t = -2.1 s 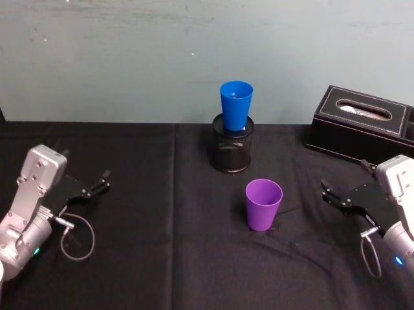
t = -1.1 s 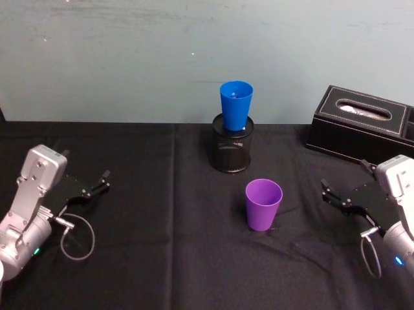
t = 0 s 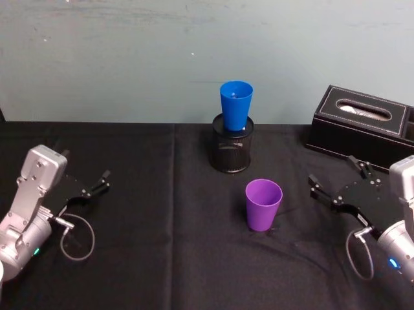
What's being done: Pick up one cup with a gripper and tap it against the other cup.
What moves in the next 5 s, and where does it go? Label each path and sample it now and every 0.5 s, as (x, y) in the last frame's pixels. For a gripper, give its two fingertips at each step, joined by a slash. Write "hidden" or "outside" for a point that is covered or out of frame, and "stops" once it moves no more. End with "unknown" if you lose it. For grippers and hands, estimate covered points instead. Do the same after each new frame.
robot's right gripper: (312, 180)/(349, 161) (288, 180)/(323, 161) (269, 189)/(302, 169) (256, 200)/(287, 178) (254, 206)/(285, 184) (249, 211)/(279, 190) (246, 211)/(274, 189) (246, 210)/(274, 187) (248, 208)/(271, 189) stops

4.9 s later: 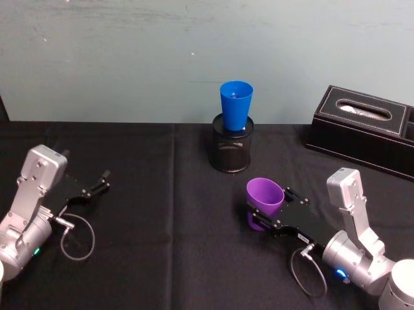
purple cup: (265, 203) (267, 195) (269, 187) (270, 177) (276, 165) (279, 160) stops
robot's right gripper: (249, 207)/(270, 190) (250, 204)/(271, 187) (253, 192)/(274, 174) (253, 183)/(275, 165) (260, 169)/(283, 151) (262, 165)/(286, 147) stops

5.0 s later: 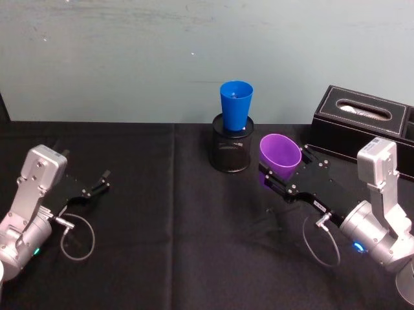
purple cup: (279, 160) (279, 160) (279, 150) (271, 137) (264, 124) (257, 112) (255, 109) (252, 106) (251, 104) (251, 101) (251, 100)
robot's right gripper: (262, 166)/(285, 147) (262, 166)/(285, 147) (261, 154)/(285, 138) (252, 138)/(276, 123) (243, 122)/(267, 108) (241, 114)/(264, 100) (238, 111)/(260, 97) (236, 108)/(259, 94) (236, 106)/(258, 92) (236, 103)/(258, 89) (235, 100)/(257, 86)

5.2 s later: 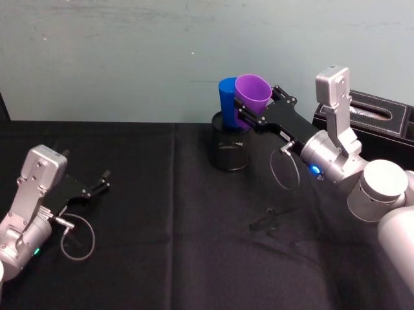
purple cup: (251, 100) (253, 107) (257, 112) (263, 118) (270, 124) (277, 130) (281, 143) (284, 157) (283, 171) (275, 183) (267, 191)
robot's right gripper: (236, 102)/(258, 88) (237, 109)/(259, 95) (240, 116)/(263, 101) (247, 121)/(270, 106) (253, 127)/(276, 111) (260, 132)/(283, 118) (268, 143)/(291, 128) (271, 157)/(293, 141) (269, 176)/(290, 159) (259, 186)/(279, 169) (251, 194)/(270, 177)

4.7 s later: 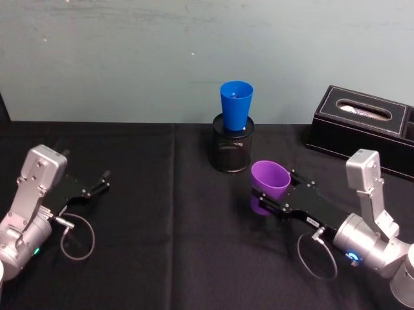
purple cup: (269, 187) (266, 193) (265, 199) (265, 200) (264, 202) stops
robot's right gripper: (254, 190)/(274, 173) (250, 198)/(269, 180) (250, 202)/(269, 185) (250, 205)/(269, 188) stops

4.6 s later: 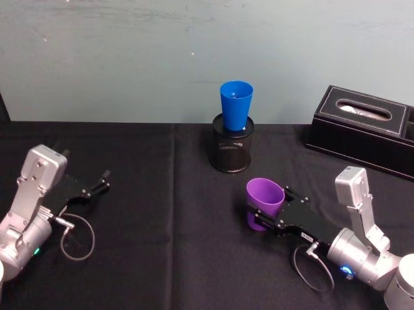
robot's right gripper: (250, 207)/(269, 190) (250, 207)/(269, 190) (249, 208)/(270, 189) (247, 211)/(273, 188) (247, 209)/(273, 186) (249, 205)/(275, 180) (251, 199)/(277, 173) (260, 189)/(287, 166) (272, 178)/(301, 161) (285, 170)/(317, 158) (293, 171)/(327, 161)

